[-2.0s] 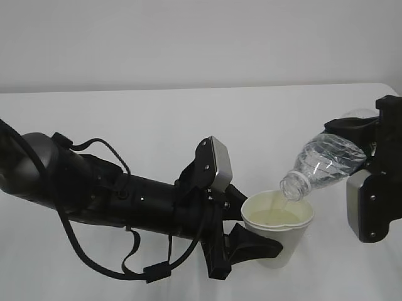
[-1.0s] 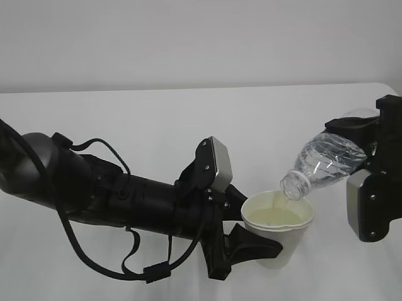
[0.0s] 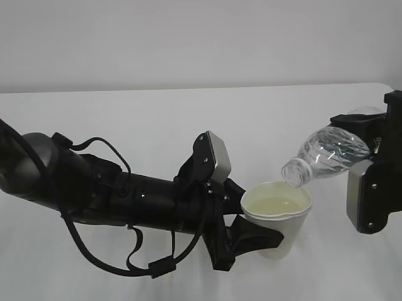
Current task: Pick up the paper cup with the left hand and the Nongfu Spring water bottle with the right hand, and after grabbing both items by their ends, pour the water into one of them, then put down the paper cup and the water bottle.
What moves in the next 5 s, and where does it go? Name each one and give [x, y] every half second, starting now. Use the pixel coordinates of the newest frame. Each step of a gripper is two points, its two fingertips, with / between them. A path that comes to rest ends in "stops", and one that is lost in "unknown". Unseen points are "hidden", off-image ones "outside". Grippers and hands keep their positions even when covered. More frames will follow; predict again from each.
white paper cup: [276, 218] [275, 218] [275, 217] [275, 214] [273, 211] [271, 209] [268, 206] stops
clear water bottle with green label: [340, 145] [341, 145] [342, 139] [341, 128] [346, 118] [352, 109] [358, 101] [359, 100] [357, 105] [344, 112] [331, 119]
robot's left gripper: [268, 213]/[279, 237] [266, 213]/[277, 237] [266, 213]/[277, 237] [266, 212]/[277, 236] [264, 204]/[277, 225] [260, 202]/[272, 223] stops
robot's right gripper: [336, 143]/[337, 120] [336, 143]/[337, 119] [335, 141]/[340, 116] [332, 133]/[343, 108] [334, 114]/[352, 90] [340, 100]/[364, 81] [329, 114]/[352, 102] [340, 113]/[363, 106] [330, 123]/[351, 117] [317, 131]/[336, 127] [307, 134]/[325, 130]

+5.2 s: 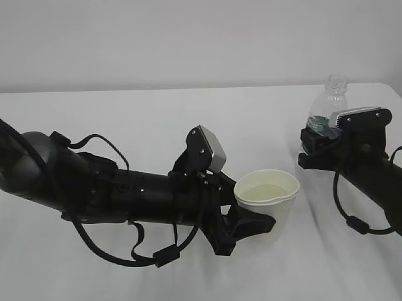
white paper cup: [266, 204] [266, 204] [266, 205] [265, 205] [265, 206] [265, 206] [266, 203] [268, 200] [246, 171] [226, 152] [207, 153]
clear water bottle with green label: [326, 122] [323, 125] [322, 130] [321, 131] [320, 133] [317, 134] stops
robot's left gripper: [258, 202]/[271, 223] [257, 202]/[270, 223] [257, 202]/[270, 223] [256, 202]/[269, 223] [256, 202]/[269, 223] [256, 202]/[269, 223] [256, 202]/[269, 223] [259, 198]/[273, 218] [243, 171]/[258, 187] [215, 150]/[230, 163] [203, 153]/[217, 167]
robot's right gripper: [305, 135]/[323, 131] [303, 137]/[321, 134] [302, 141]/[320, 138] [296, 141]/[323, 137] [302, 138]/[331, 133] [306, 148]/[337, 142] [316, 145]/[349, 137] [329, 136]/[365, 127] [331, 133]/[367, 124] [327, 134]/[362, 125] [325, 135]/[361, 125]

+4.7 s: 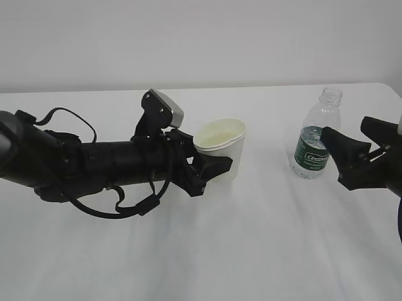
white paper cup: [220, 150] [199, 154] [153, 160] [115, 159] [90, 152] [75, 150] [74, 152] [74, 156] [75, 158] stops
robot's left gripper: [214, 150]/[229, 163] [192, 153]/[206, 166] [147, 159]/[163, 168] [111, 164]/[130, 170] [81, 157]/[103, 160] [67, 156]/[89, 157] [68, 161]/[90, 162] [68, 164]/[90, 164] [67, 164]/[91, 165] [63, 162]/[95, 163] [51, 167]/[86, 169]

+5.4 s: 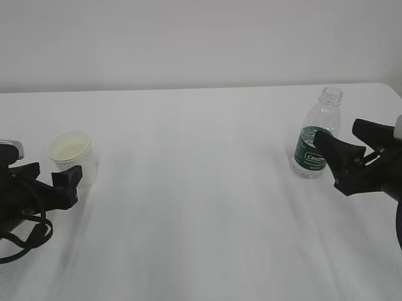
robot's left gripper: [43, 169]/[79, 171] [23, 182]/[60, 185] [6, 157]/[44, 159] outside/[22, 78] outside/[10, 33] outside outside outside outside outside outside
robot's right gripper: [318, 139]/[352, 127] [316, 140]/[350, 128] [328, 132]/[363, 125] [321, 112]/[355, 106] [357, 85]/[398, 76] outside outside outside outside stops

